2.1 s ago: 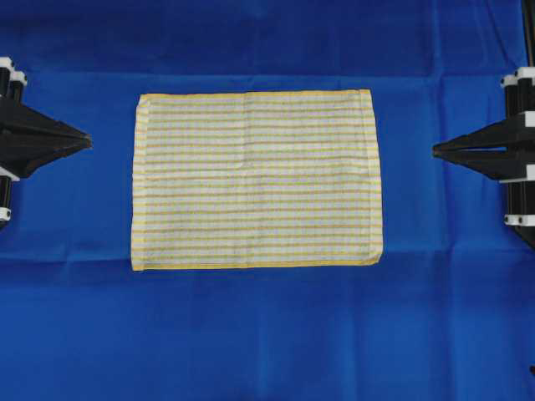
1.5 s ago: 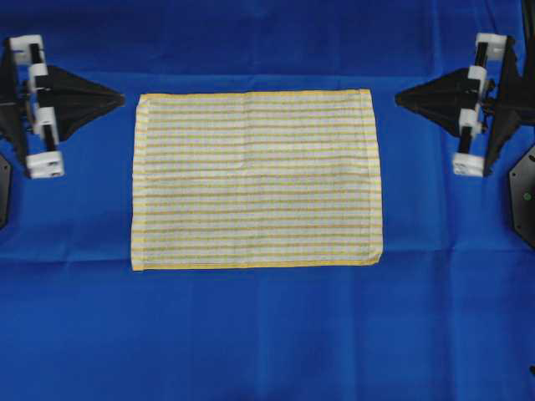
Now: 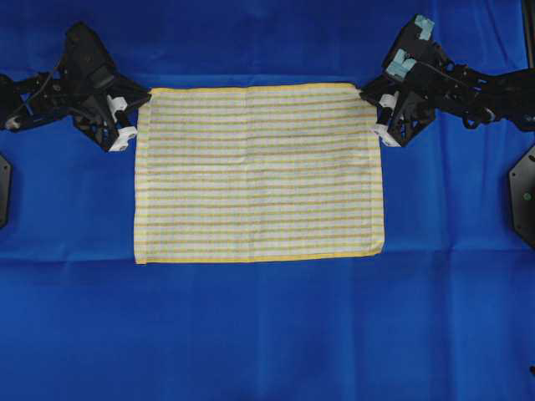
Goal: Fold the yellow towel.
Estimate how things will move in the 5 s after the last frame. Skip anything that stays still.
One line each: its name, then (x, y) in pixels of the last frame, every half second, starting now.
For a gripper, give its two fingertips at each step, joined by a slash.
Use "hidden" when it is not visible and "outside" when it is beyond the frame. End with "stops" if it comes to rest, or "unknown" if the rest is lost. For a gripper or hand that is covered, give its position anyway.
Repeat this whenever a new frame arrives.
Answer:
yellow striped towel: (258, 174) (258, 171) (258, 176) (258, 192) (258, 206) (258, 213) (258, 213) (258, 213) (258, 213) (257, 212) (255, 210)
robot's left gripper: (147, 93)/(149, 97) (147, 87)/(149, 91) (144, 86)/(146, 90) (147, 137)/(149, 141) (138, 199)/(138, 204) (140, 224)/(139, 229) (138, 226)/(138, 231) (146, 202)/(145, 238) (149, 166)/(154, 200) (148, 167)/(154, 198) (142, 182)/(144, 187)
robot's right gripper: (365, 97)/(369, 91) (364, 95)/(369, 89) (366, 92)/(371, 85) (373, 132)/(376, 125) (383, 189)/(385, 181) (381, 212)/(382, 204) (372, 225)/(373, 217) (365, 242)/(369, 192) (366, 190)/(379, 148) (364, 195)/(379, 156) (372, 181)/(374, 175)

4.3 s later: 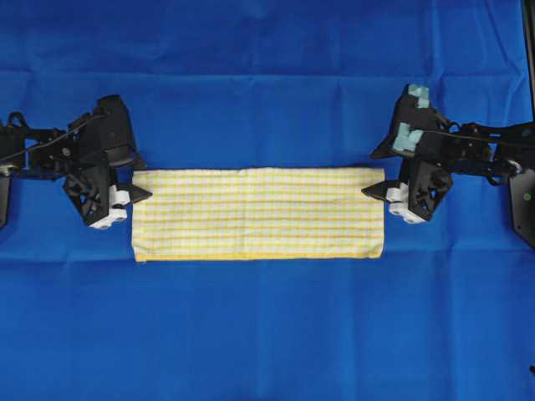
yellow striped towel: (258, 213) (256, 211) (253, 209) (252, 201) (249, 174) (251, 165) (256, 152) (277, 151) (298, 152) (316, 152) (298, 153)
robot's left gripper: (145, 166)/(152, 198) (146, 170)/(151, 193) (143, 181)/(145, 186) (144, 170)/(146, 176) (140, 157)/(141, 163) (152, 194)/(152, 200) (208, 240)/(207, 246) (284, 266)/(284, 272) (339, 281)/(339, 288) (341, 283)/(341, 290) (313, 283)/(313, 290)
robot's right gripper: (365, 194)/(379, 153) (367, 191)/(378, 161) (371, 181)/(374, 175) (373, 173)/(375, 166) (375, 166)/(376, 159) (342, 112)/(345, 105) (319, 56)/(323, 50) (316, 31)/(320, 25) (315, 24)/(319, 19) (314, 25)/(319, 19) (291, 30)/(295, 24)

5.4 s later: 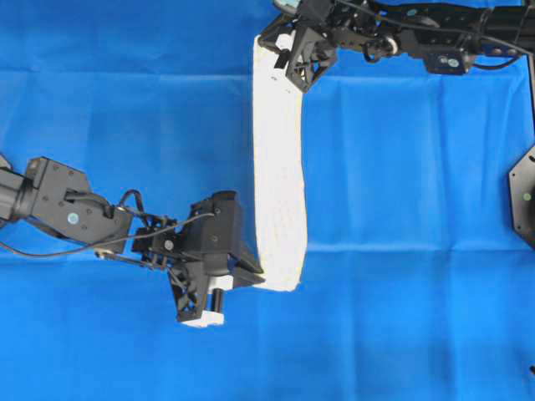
yellow striped towel: (278, 165) (274, 168) (260, 169) (258, 174) (257, 177) (257, 177) (257, 177) (257, 177) (257, 170) (256, 164) (256, 170)
robot's left gripper: (268, 280)/(268, 287) (263, 274)/(262, 294) (251, 257)/(249, 297) (229, 189)/(229, 231) (205, 136)/(209, 178) (208, 74)/(225, 123) (210, 40)/(234, 80) (221, 47)/(233, 64) (231, 54)/(234, 59) (229, 38)/(232, 42) (228, 65)/(231, 70)
robot's right gripper: (259, 38)/(263, 32) (257, 47)/(261, 40) (246, 70)/(265, 33) (283, 87)/(300, 45) (305, 109)/(320, 66) (298, 79)/(321, 41) (287, 75)/(315, 44) (284, 75)/(307, 53) (291, 70)/(297, 64) (291, 58)/(298, 51) (290, 69)/(296, 62)

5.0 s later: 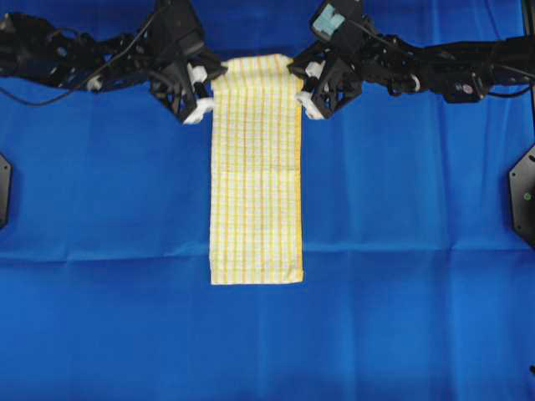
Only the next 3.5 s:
yellow striped towel: (256, 170) (256, 193) (256, 213) (256, 221) (256, 224) stops
robot's left gripper: (228, 66)/(231, 71) (222, 129)/(224, 135) (222, 215)/(223, 220) (224, 241)/(224, 247) (227, 262)/(227, 268) (225, 257)/(225, 266) (216, 234)/(214, 272) (166, 207)/(158, 248)
robot's right gripper: (290, 69)/(296, 63) (292, 131)/(297, 123) (292, 196)/(295, 187) (292, 220)/(295, 211) (294, 240)/(297, 230) (292, 245)/(296, 232) (288, 265)/(292, 217) (372, 232)/(367, 176)

